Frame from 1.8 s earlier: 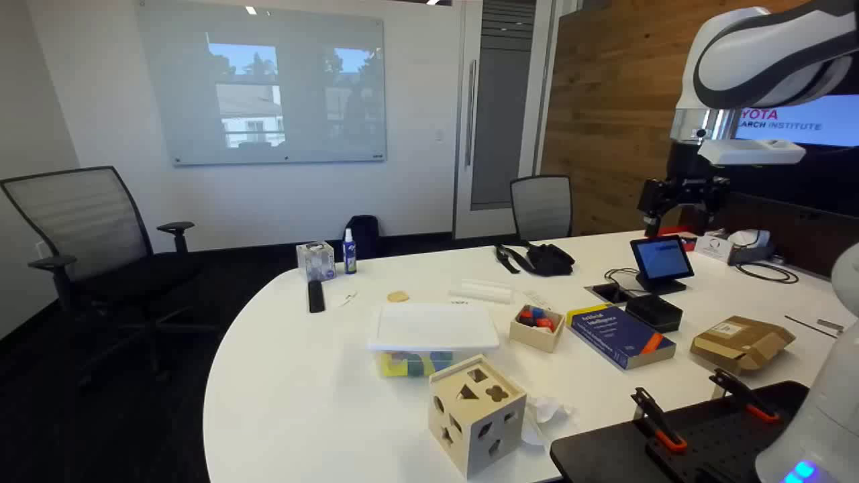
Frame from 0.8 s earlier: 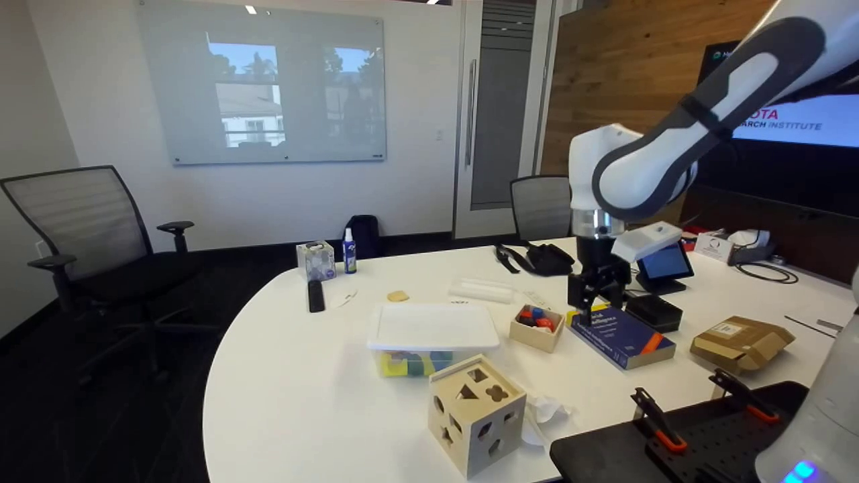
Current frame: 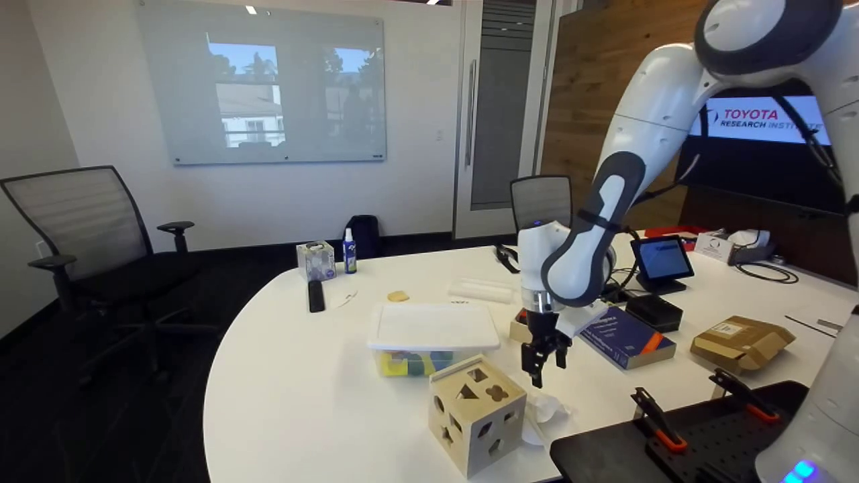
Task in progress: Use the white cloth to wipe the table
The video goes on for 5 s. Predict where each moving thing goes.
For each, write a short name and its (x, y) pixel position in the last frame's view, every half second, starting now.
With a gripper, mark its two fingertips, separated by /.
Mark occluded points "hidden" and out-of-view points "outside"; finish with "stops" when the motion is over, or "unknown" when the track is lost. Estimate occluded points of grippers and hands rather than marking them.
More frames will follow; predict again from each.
white cloth: (541, 416) (541, 416) (537, 417) (549, 390) (574, 377) (566, 372) (565, 385) (593, 379) (568, 373) (541, 370) (535, 365)
gripper: (559, 366)/(537, 384) (545, 397)/(530, 409) (535, 406)/(533, 408) (560, 385)/(560, 386) (595, 368)/(595, 368) (581, 370)/(581, 370) (584, 389)/(584, 389) (617, 378)/(616, 379) (584, 363)/(583, 363) (551, 367)/(550, 367) (552, 358)/(552, 358)

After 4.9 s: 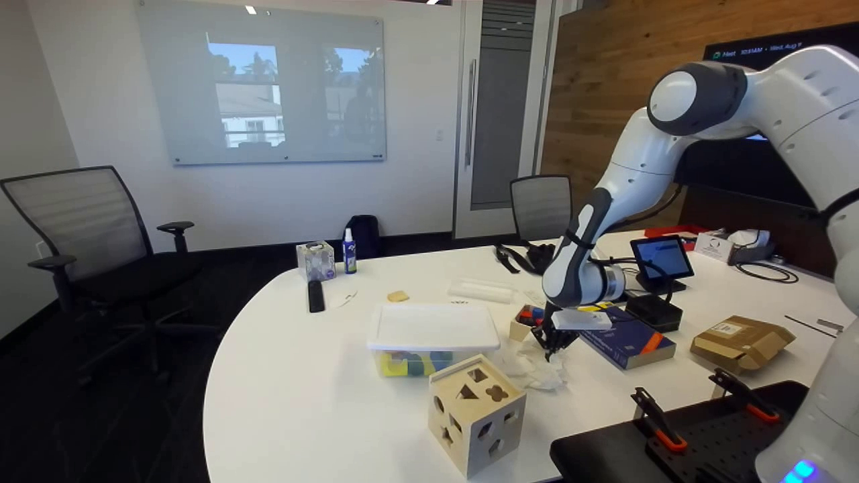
white cloth: (530, 365) (563, 362) (567, 367) (562, 368) (554, 366) (580, 373) (559, 375) (553, 373) (573, 379) (571, 387) (564, 390)
gripper: (548, 359)/(548, 359) (588, 356)/(587, 356) (595, 370)/(594, 370) (558, 373)/(557, 373) (577, 360)/(576, 360) (611, 374)/(610, 374) (581, 383)/(580, 383) (570, 373)/(569, 373) (616, 384)/(615, 384) (602, 390)/(601, 390) (578, 392)/(577, 392)

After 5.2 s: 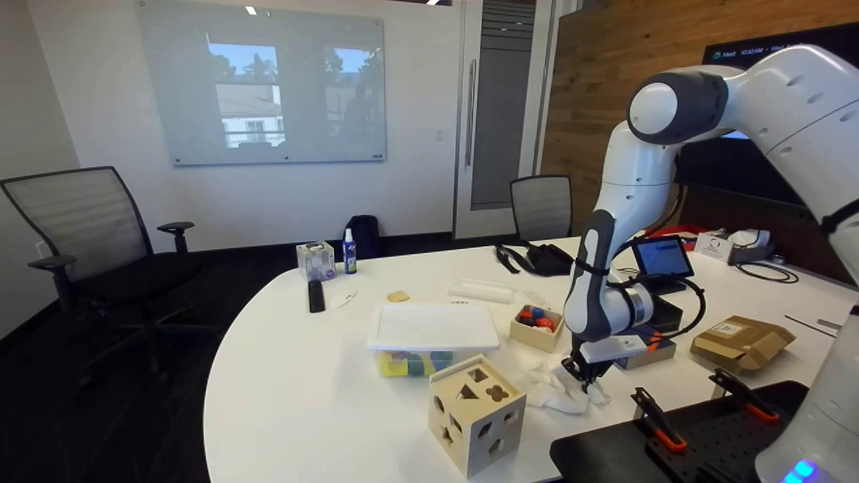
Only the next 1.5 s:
white cloth: (564, 390) (573, 390) (553, 405) (534, 417)
gripper: (587, 389)/(586, 389) (612, 389)/(612, 389) (550, 388)/(549, 388) (536, 407)/(527, 410)

